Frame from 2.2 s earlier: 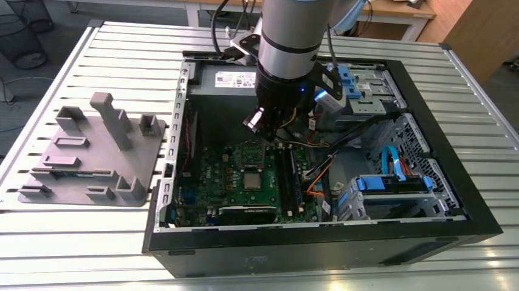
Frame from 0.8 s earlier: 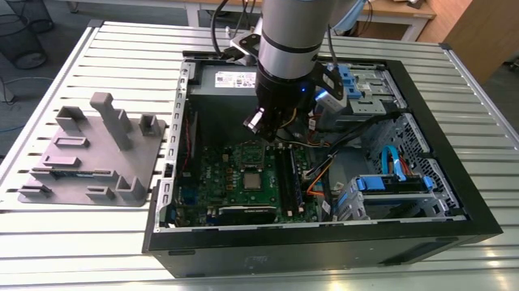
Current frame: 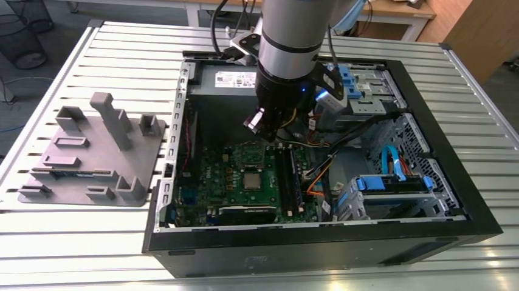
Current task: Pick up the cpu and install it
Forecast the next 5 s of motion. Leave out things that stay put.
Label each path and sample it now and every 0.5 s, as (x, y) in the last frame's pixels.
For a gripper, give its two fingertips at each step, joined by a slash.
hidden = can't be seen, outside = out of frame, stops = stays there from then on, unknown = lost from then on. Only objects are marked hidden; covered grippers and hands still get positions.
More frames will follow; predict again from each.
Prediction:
metal CPU socket load plate: (252, 153) (252, 153) (252, 153) (252, 154) (252, 154) (252, 154) (252, 154) (252, 156) (252, 157) (252, 161) (252, 175)
gripper: (271, 142)/(271, 142) (271, 142)/(271, 142) (271, 142)/(271, 142) (272, 143)/(271, 143) (272, 144)/(271, 144) (272, 145)/(271, 145) (272, 146)/(272, 146) (272, 148)/(272, 148) (272, 150)/(272, 150) (272, 153)/(272, 153) (273, 156)/(273, 156)

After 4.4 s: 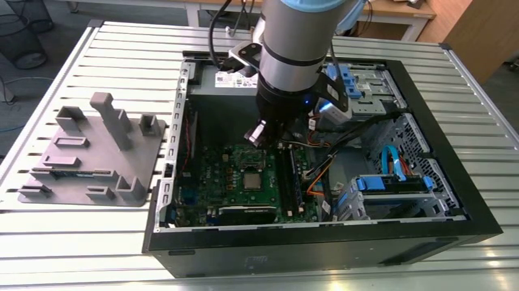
metal CPU socket load plate: (252, 158) (252, 173) (252, 181) stops

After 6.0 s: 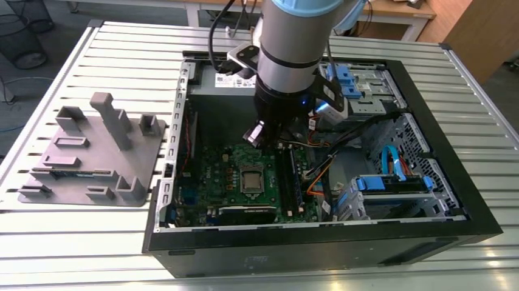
gripper: (271, 152)/(271, 152) (270, 157)/(270, 158) (268, 162)/(268, 163) (264, 166)/(263, 166) (263, 166)/(263, 166) (263, 166)/(263, 166) (263, 166)/(263, 166) (264, 163)/(263, 163) (264, 160)/(264, 160) (264, 156)/(263, 156) (263, 151)/(263, 151)

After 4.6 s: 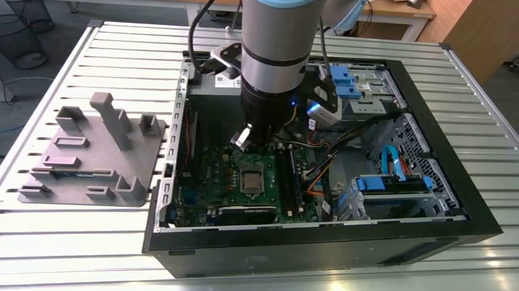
gripper: (264, 155)/(263, 155) (263, 150)/(263, 150) (264, 146)/(264, 146) (266, 143)/(265, 143) (267, 140)/(267, 141) stops

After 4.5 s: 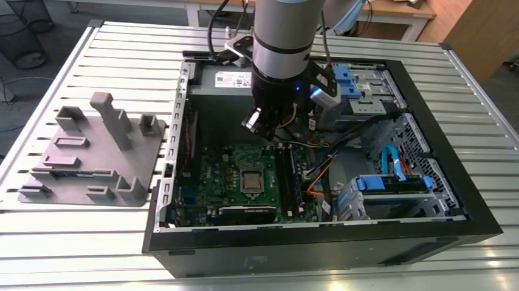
gripper: (270, 140)/(270, 140) (270, 140)/(269, 141) (269, 141)/(268, 141) (268, 144)/(268, 144) (268, 148)/(268, 148) (268, 152)/(268, 152) (268, 155)/(268, 156) (268, 156)/(268, 156) stops

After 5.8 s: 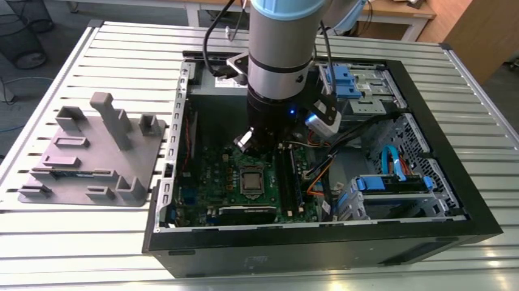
thin metal socket lever: (264, 158) (264, 160) (264, 161) (264, 162) (264, 164) (264, 166) (264, 167) (264, 169) (264, 171) stops
gripper: (269, 164)/(269, 164) (269, 166)/(269, 166) (269, 168)/(269, 168) (269, 168)/(269, 168) (270, 174)/(269, 174) (270, 178)/(269, 178) (270, 180)/(269, 180) (270, 180)/(269, 180) (270, 182)/(269, 182) (270, 185)/(270, 185) (270, 188)/(270, 188)

